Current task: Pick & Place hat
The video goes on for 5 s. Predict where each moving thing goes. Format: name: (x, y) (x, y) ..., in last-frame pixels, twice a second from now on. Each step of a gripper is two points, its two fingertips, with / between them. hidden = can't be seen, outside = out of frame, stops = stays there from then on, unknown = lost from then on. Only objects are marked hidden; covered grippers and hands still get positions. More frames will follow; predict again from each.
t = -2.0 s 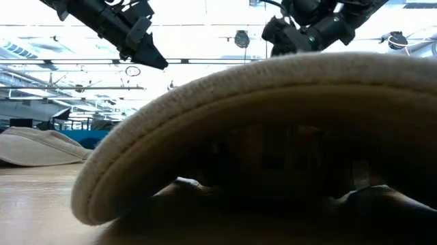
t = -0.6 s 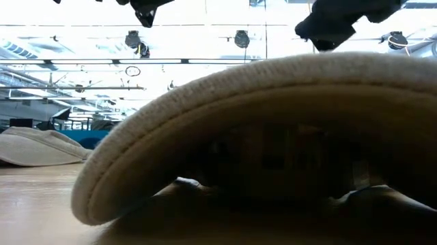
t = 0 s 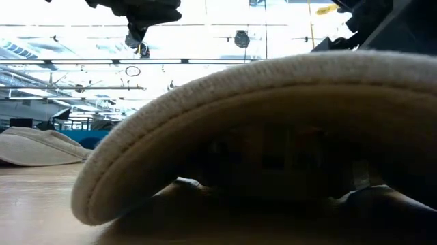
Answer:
tan baseball cap: (266, 136) (267, 134) (291, 147) (265, 96) (249, 94) (239, 107) (229, 120) (231, 125) stops
robot's left gripper: (181, 13)/(179, 3) (176, 4)/outside (176, 5)/outside (180, 13)/(178, 1) (185, 28)/(186, 21) (192, 46)/(195, 42) (199, 43)/(202, 41) (199, 48)/(202, 45) (197, 48)/(200, 46) (196, 57)/(199, 54) (197, 57)/(199, 54)
robot's right gripper: (352, 54)/(308, 85) (330, 107)/(297, 120) (326, 121)/(325, 121) (278, 69)/(278, 69) (249, 63)/(249, 63) (238, 89)/(238, 89) (241, 99)/(241, 99) (245, 110)/(245, 110) (244, 94)/(244, 94) (243, 89)/(243, 89) (247, 108)/(247, 108)

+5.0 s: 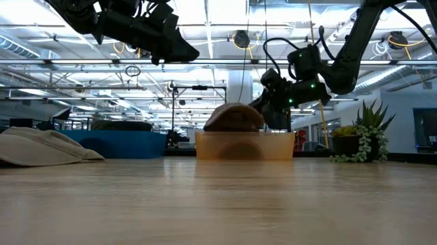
tan baseball cap: (234, 125) (234, 128) (234, 130) (234, 130) (234, 130) (235, 131) (237, 134) (239, 138) stops
robot's right gripper: (247, 108)/(247, 108) (241, 90)/(241, 90) (246, 117)/(246, 117) (246, 117)/(246, 116) (237, 92)/(238, 92) (229, 126)/(232, 127) (236, 141)/(239, 141) (239, 134)/(242, 134) (244, 131)/(247, 132) (248, 113)/(251, 114) (262, 139)/(265, 139)

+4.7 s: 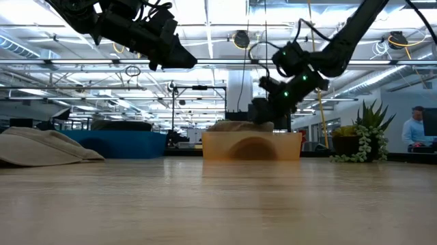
robot's left gripper: (195, 65)/(197, 62) (195, 63)/(198, 61) (194, 67)/(196, 65) (196, 59)/(199, 56) (195, 60)/(198, 57) (194, 65)/(197, 62) (194, 66)/(197, 63) (184, 78)/(186, 76) (174, 71)/(176, 65) (94, 97)/(94, 95) (42, 122)/(31, 121)
robot's right gripper: (256, 122)/(259, 122) (259, 135)/(262, 135) (256, 111)/(259, 112) (257, 136)/(260, 137) (261, 148)/(264, 149) (259, 125)/(262, 126) (260, 125)/(263, 125) (260, 118)/(262, 119) (266, 90)/(266, 93) (268, 80)/(267, 83) (275, 84)/(274, 88)

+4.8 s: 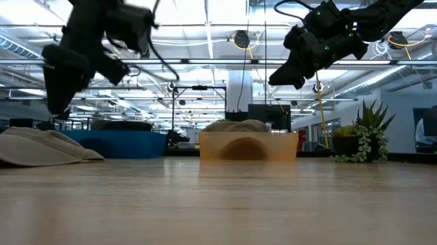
beige baseball cap: (41, 147) (41, 148) (41, 150) (41, 146) (89, 119) (166, 96) (217, 86) (224, 89) (226, 101) (232, 131) (236, 148)
robot's left gripper: (53, 114)/(49, 114) (31, 129)/(15, 128) (23, 143)/(11, 147) (12, 137)/(11, 137) (66, 108)/(66, 108) (189, 52)/(189, 52) (219, 80)/(219, 80) (220, 81)/(220, 81) (221, 82)/(221, 82) (223, 105)/(223, 105) (218, 111)/(221, 109)
robot's right gripper: (270, 78)/(269, 81) (282, 91)/(281, 95) (282, 96)/(280, 99) (280, 94)/(279, 97) (287, 72)/(286, 76) (295, 54)/(295, 57) (296, 54)/(296, 57) (298, 60)/(298, 62) (300, 70)/(300, 72) (296, 63)/(296, 65) (297, 63)/(297, 66)

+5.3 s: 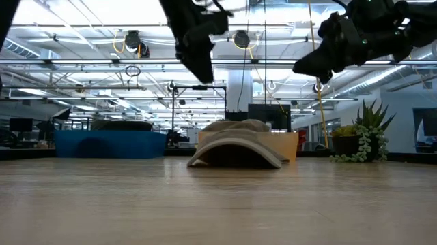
beige baseball cap: (237, 148) (237, 148) (237, 148) (240, 150) (239, 143) (238, 134) (236, 127) stops
robot's left gripper: (207, 86)/(210, 86) (201, 48)/(203, 45) (196, 45)/(197, 41) (186, 44)/(186, 40) (185, 47)/(185, 43) (186, 43)/(187, 39) (188, 56)/(189, 53) (191, 77)/(192, 75) (194, 75)/(195, 73) (211, 85)/(213, 84) (213, 71)/(215, 70)
robot's right gripper: (293, 64)/(292, 68) (260, 76)/(259, 82) (225, 131)/(227, 134) (232, 143)/(233, 143) (239, 97)/(239, 97) (230, 74)/(230, 74) (233, 116)/(233, 115) (232, 117)/(231, 115) (236, 97)/(237, 94) (253, 106)/(256, 105) (259, 102)/(260, 102)

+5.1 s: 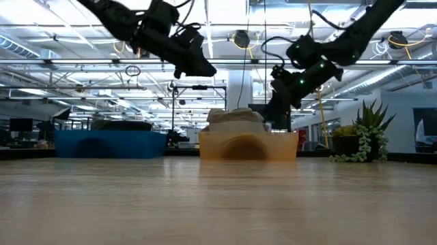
robot's left gripper: (215, 73)/(217, 71) (214, 92)/(215, 92) (222, 105)/(224, 105) (221, 102)/(224, 102) (209, 123)/(212, 123) (217, 114)/(220, 114) (218, 113)/(221, 113) (215, 117)/(218, 117) (206, 128)/(209, 128) (213, 110)/(216, 110) (225, 114)/(227, 113)
robot's right gripper: (262, 111)/(263, 112) (260, 107)/(261, 107) (262, 104)/(262, 104) (255, 104)/(255, 104) (259, 121)/(259, 121) (261, 114)/(261, 114) (253, 121)/(253, 121) (259, 136)/(259, 136) (256, 132)/(256, 132) (253, 107)/(253, 107) (247, 121)/(247, 121)

